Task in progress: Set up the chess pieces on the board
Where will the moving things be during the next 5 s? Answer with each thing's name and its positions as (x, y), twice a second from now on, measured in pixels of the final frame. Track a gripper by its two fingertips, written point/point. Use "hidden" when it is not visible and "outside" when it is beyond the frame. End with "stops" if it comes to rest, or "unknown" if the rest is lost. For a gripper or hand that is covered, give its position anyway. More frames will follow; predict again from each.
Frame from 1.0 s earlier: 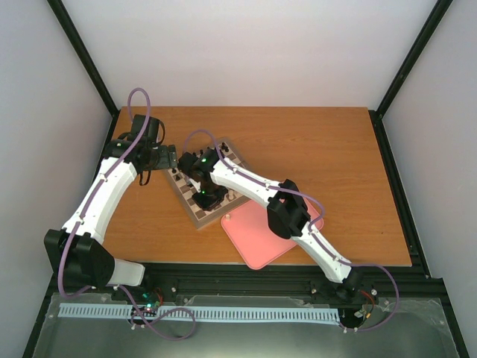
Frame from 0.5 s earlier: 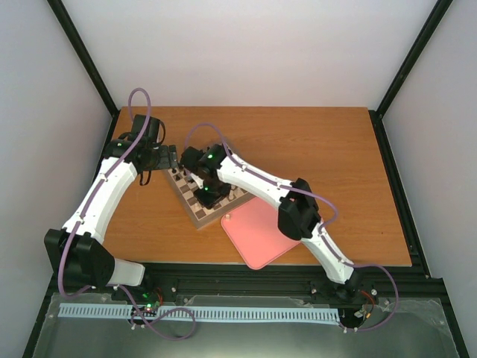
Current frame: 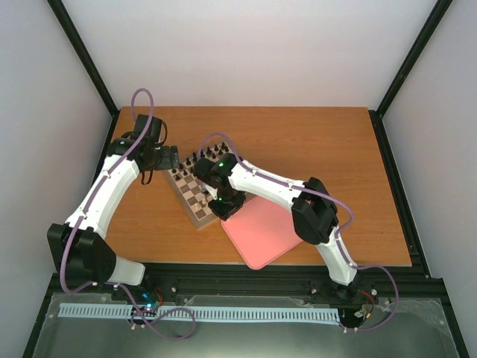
robot's right gripper: (224, 220)/(230, 215) (222, 218)/(230, 212) (225, 220)/(231, 216) (228, 219)/(231, 217) (211, 205)/(213, 203) (201, 211)/(203, 209) (201, 215)/(203, 213) (199, 214)/(201, 212) (200, 214)/(202, 212) stops

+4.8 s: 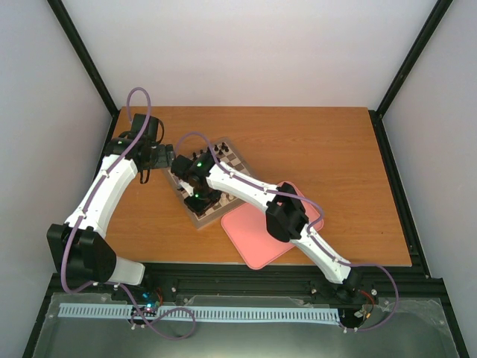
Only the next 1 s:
robot's right gripper: (198, 216)/(204, 211) (198, 203)/(210, 194) (237, 171)/(264, 161)

